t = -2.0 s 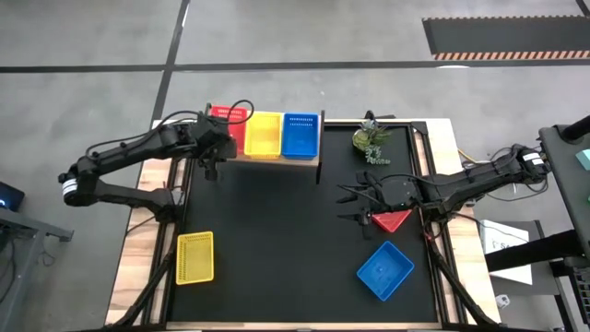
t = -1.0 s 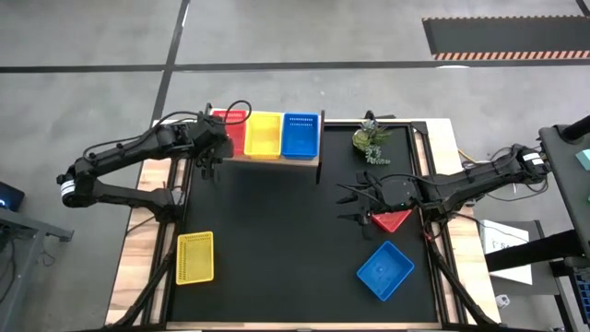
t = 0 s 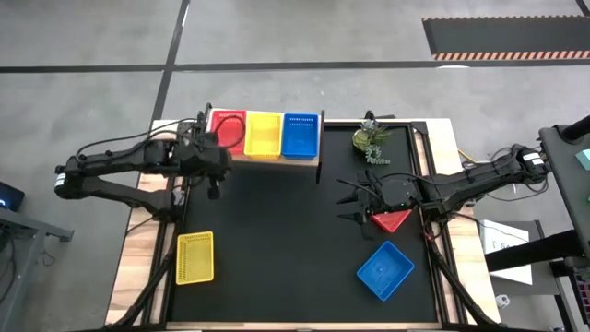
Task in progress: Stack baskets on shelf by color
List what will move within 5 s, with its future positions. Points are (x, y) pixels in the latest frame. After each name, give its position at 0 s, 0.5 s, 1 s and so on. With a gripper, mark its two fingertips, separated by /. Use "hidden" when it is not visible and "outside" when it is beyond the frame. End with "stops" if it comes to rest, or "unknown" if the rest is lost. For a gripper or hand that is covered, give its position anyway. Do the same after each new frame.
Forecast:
left gripper: (226, 153)/(225, 171) (249, 172)/(245, 189) (255, 172)/(253, 189) (256, 172)/(254, 188) (257, 170)/(254, 187) (263, 180)/(262, 194) (268, 197)/(265, 210) (265, 191)/(260, 200) (244, 161)/(231, 173) stops
right gripper: (336, 203)/(336, 216) (336, 203)/(336, 216) (336, 203)/(336, 216) (336, 203)/(337, 217) (336, 203)/(337, 217) (336, 204)/(337, 217) (339, 211)/(339, 223) (360, 200)/(358, 216) (373, 196)/(372, 213) (374, 205)/(380, 216) (376, 208)/(382, 214)

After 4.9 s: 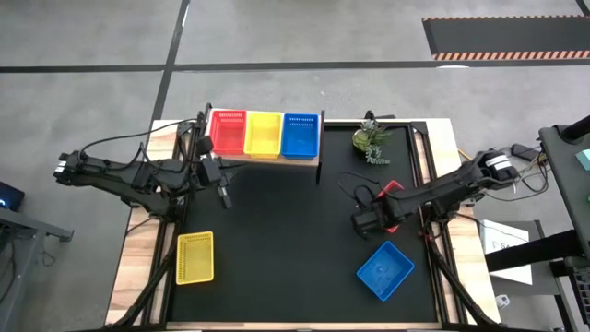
red plastic basket: (392, 206) (393, 203) (385, 204) (378, 201) (373, 196) (339, 211) (315, 222) (301, 240) (299, 250) stops
red plastic basket: (392, 207) (393, 204) (386, 206) (379, 209) (374, 212) stops
left gripper: (247, 164)/(235, 175) (247, 164)/(235, 175) (247, 164)/(235, 175) (248, 165)/(237, 175) (250, 166)/(239, 175) (253, 168)/(242, 177) (257, 170)/(247, 180) (261, 185)/(254, 196) (270, 214)/(265, 226) (276, 238)/(271, 252) (283, 252)/(276, 267)
right gripper: (375, 207)/(383, 215) (378, 208)/(382, 212) (372, 210)/(375, 213) (372, 207)/(374, 210) (373, 203)/(375, 206) (347, 202)/(348, 205) (322, 214)/(323, 217) (313, 226)/(318, 232) (320, 224)/(329, 233) (320, 216)/(330, 223) (321, 210)/(331, 215)

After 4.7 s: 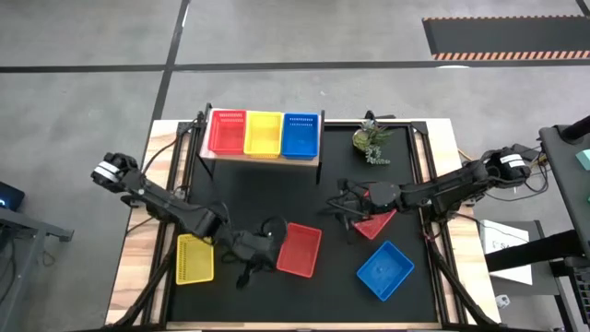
red plastic basket: (299, 250) (299, 250) (299, 250) (299, 250) (299, 250) (298, 250) (297, 249) (288, 233) (278, 218) (257, 179) (232, 135)
left gripper: (278, 247)/(274, 263) (286, 255)/(278, 270) (292, 259)/(280, 271) (292, 257)/(278, 265) (290, 254)/(277, 259) (286, 252)/(279, 253) (283, 251)/(279, 251) (273, 237)/(269, 237) (263, 223)/(259, 223) (241, 186)/(237, 186) (216, 142)/(212, 142)
right gripper: (320, 212)/(331, 219) (321, 209)/(330, 212) (322, 207)/(330, 208) stops

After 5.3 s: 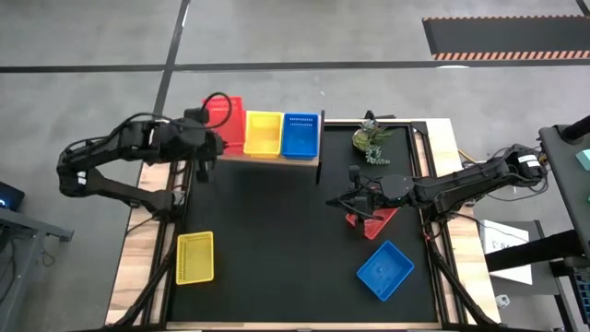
left gripper: (207, 130)/(204, 130) (212, 132)/(208, 132) (213, 130)/(209, 130) (215, 134)/(207, 134) (225, 135)/(213, 136) (247, 189)/(236, 194) (265, 233)/(257, 241) (270, 225)/(261, 234) (227, 240)/(211, 244) (221, 252)/(206, 255) (218, 252)/(208, 254)
right gripper: (325, 203)/(332, 205) (325, 203)/(332, 205) (325, 203)/(332, 205) (325, 203)/(332, 205) (325, 203)/(332, 205) (325, 201)/(331, 203) (324, 198)/(331, 200) (324, 192)/(331, 194) (323, 188)/(330, 190) stops

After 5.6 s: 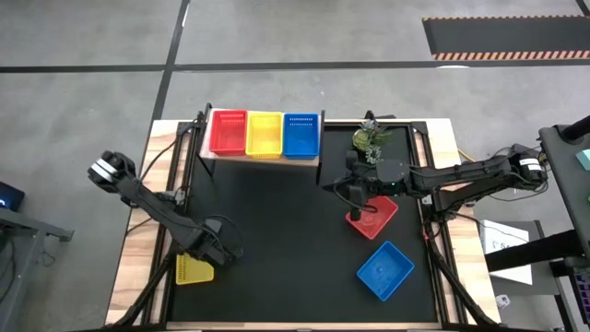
yellow plastic basket: (195, 257) (205, 247) (269, 243) (274, 240) (275, 239) (276, 238) (280, 236) (284, 227) (294, 217) (298, 200) (287, 170)
left gripper: (215, 253)/(211, 253) (222, 252)/(218, 251) (254, 243)/(252, 239) (258, 237)/(256, 233) (260, 235)/(258, 232) (262, 234)/(260, 231) (266, 236)/(261, 228) (269, 235)/(260, 222) (268, 223)/(259, 227) (257, 209)/(249, 224) (242, 194)/(233, 212)
right gripper: (322, 187)/(329, 189) (324, 194)/(331, 196) (319, 196)/(331, 198) (297, 219)/(308, 231) (286, 226)/(301, 240) (280, 225)/(293, 244) (288, 230)/(293, 242) (296, 226)/(298, 231) (306, 216)/(309, 219) (312, 200)/(315, 201) (303, 172)/(307, 173)

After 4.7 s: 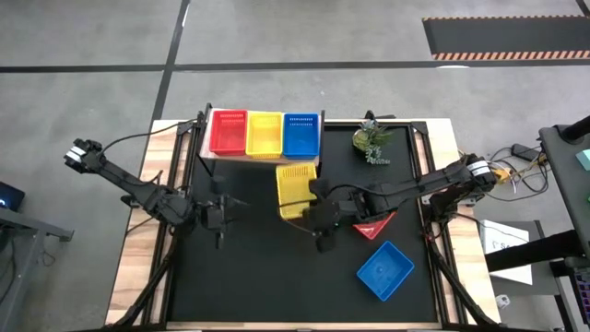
yellow plastic basket: (297, 190) (280, 156) (266, 130) (261, 122) (262, 127) (263, 130) stops
left gripper: (251, 205)/(242, 219) (237, 187)/(228, 207) (229, 179)/(221, 200) (228, 178)/(220, 199) (228, 178)/(220, 199) (229, 179)/(222, 200) (242, 185)/(235, 204) (256, 194)/(252, 210) (263, 199)/(263, 212) stops
right gripper: (313, 192)/(316, 193) (297, 160)/(300, 160) (282, 134)/(285, 135) (276, 127)/(279, 128) (275, 130)/(280, 131) (276, 134)/(285, 136) (279, 165)/(292, 173) (289, 192)/(301, 205) (304, 205)/(312, 216) (320, 214)/(323, 221) (328, 218)/(328, 224)

